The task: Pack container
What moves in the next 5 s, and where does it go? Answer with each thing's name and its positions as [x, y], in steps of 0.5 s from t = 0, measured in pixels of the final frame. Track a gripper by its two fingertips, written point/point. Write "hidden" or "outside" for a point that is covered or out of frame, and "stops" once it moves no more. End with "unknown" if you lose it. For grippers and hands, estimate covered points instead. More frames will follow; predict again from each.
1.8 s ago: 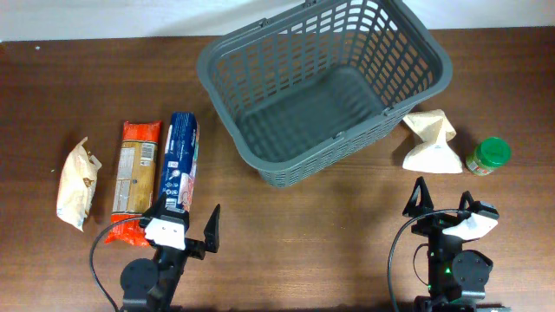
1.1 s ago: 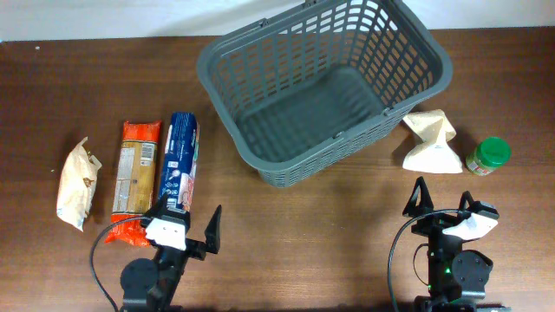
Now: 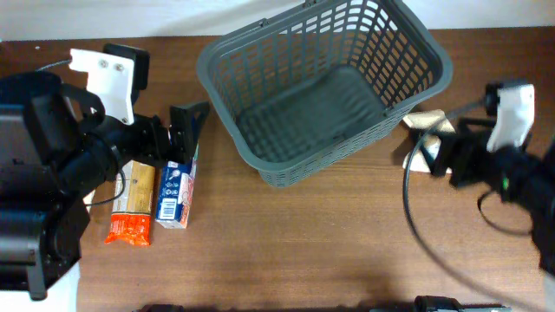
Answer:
grey plastic basket: [323, 89] [323, 89] [323, 89] [322, 82] [324, 73] [326, 74] [329, 75] [315, 75] [301, 75] [296, 75] [296, 75]
blue tissue pack: [178, 170] [178, 170] [178, 170] [178, 170] [178, 170] [178, 170] [178, 170] [178, 170] [178, 170] [172, 158] [141, 98]
robot's left gripper: [148, 92]/[205, 107] [263, 189]/[263, 189] [317, 199]/[317, 199] [291, 158]/[291, 158] [266, 146]/[266, 146] [228, 140]/[228, 140] [144, 132]/[144, 132] [82, 143]/[97, 141] [145, 177]/[185, 176] [160, 180]/[195, 188] [165, 169]/[169, 170]
robot's right gripper: [414, 130]/[452, 122] [426, 55]/[426, 55] [417, 69]/[417, 69] [411, 88]/[411, 88] [401, 97]/[401, 97] [470, 41]/[470, 41] [435, 62]/[435, 62] [421, 68]/[421, 68] [524, 56]/[552, 89] [528, 59]/outside [528, 59]/outside

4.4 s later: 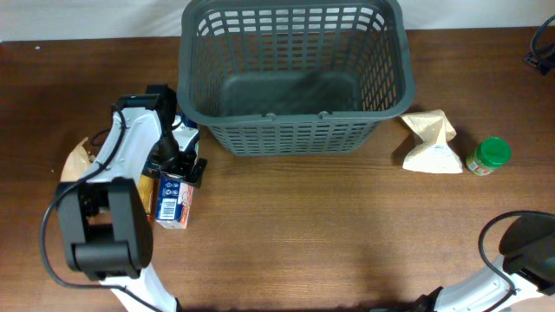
blue tissue pack: [178, 170] [147, 110] [158, 59] [284, 35] [283, 81] [280, 84] stops
orange spaghetti packet: [134, 183] [134, 183] [134, 183] [134, 183] [134, 183] [134, 183] [134, 183] [135, 183] [128, 159] [121, 60] [255, 21]
robot's left gripper: [160, 177]/[198, 186] [172, 187]/[175, 187] [125, 41]/[132, 42] [290, 26]/[291, 32] [270, 57]/[275, 94] [137, 11]/[200, 53] [77, 131]/[126, 128] [117, 177]/[156, 178] [136, 181]/[137, 181] [97, 40]/[99, 40] outside

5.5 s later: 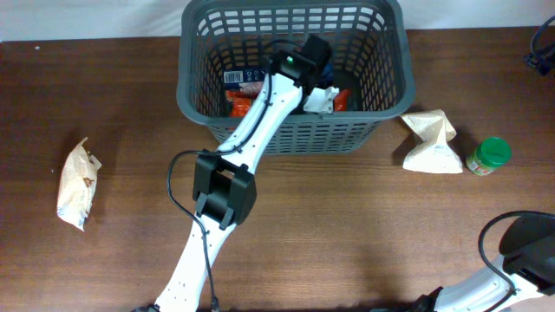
beige printed bag: [78, 184] [78, 184] [78, 184] [78, 184] [78, 183] [77, 176] [121, 145] [232, 86] [322, 57] [323, 114] [322, 118]
robot's left gripper: [290, 107]/[290, 110] [230, 25]/[264, 63] outside/[39, 101] [33, 174]/[76, 163] [55, 184]/[95, 178] [76, 191]/[88, 189] [80, 105]/[80, 105] outside [317, 74]/[317, 74] [300, 50]/[322, 89] [55, 41]/[129, 43]
robot's right gripper: [528, 59]/outside [528, 59]/outside [528, 59]/outside [528, 59]/outside [528, 59]/outside [528, 59]/outside [528, 59]/outside [528, 59]/outside [528, 59]/outside [528, 59]/outside [534, 50]/outside

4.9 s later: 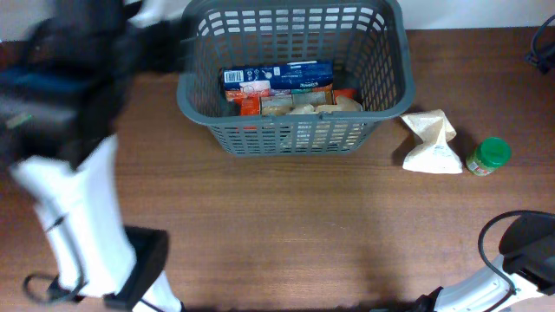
green-lidded jar: [488, 156] [488, 156] [488, 156] [487, 158] [483, 163] hidden hidden hidden [257, 101] stops
robot's left gripper: [99, 20]/[170, 33] [47, 114]/[102, 102] [65, 146]/[116, 133] stops
robot's right gripper: [530, 56]/outside [545, 55]/outside [484, 129]/[515, 157] [464, 149]/[490, 174] [466, 160]/[484, 178] [436, 22]/[468, 25] [284, 77]/[307, 65] [282, 104]/[315, 88] outside [435, 112]/[469, 127] [412, 140]/[438, 150]

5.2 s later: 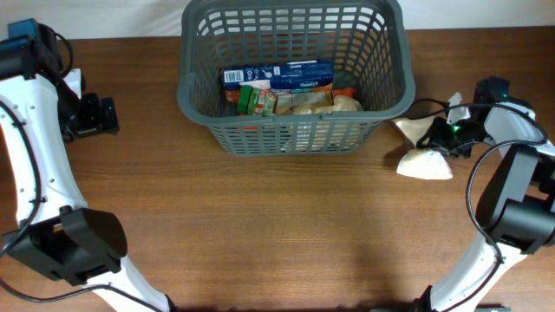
cream pinched pouch: [423, 148] [480, 40] [305, 59] [279, 78] [287, 86] [289, 85] stops
robot's right gripper: [421, 146]/[424, 147] [481, 18]/[482, 18] [285, 38]/[285, 38] [279, 92]/[282, 90] [292, 50]/[315, 37] outside [491, 187]/[529, 190] [430, 188]/[487, 189] [434, 178]/[493, 177] [436, 184]/[491, 190] [413, 189]/[460, 195]

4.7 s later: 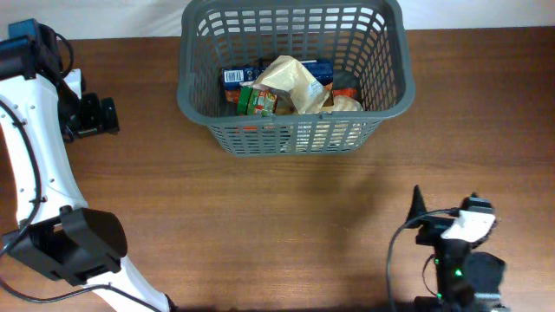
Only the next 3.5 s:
robot's left gripper: [65, 146]/[116, 134] [65, 146]/[116, 134] [65, 146]/[116, 134] [82, 156]/[138, 148] [72, 131]/[135, 122] [116, 189]/[169, 182] [142, 195]/[190, 193] [143, 194]/[191, 193]

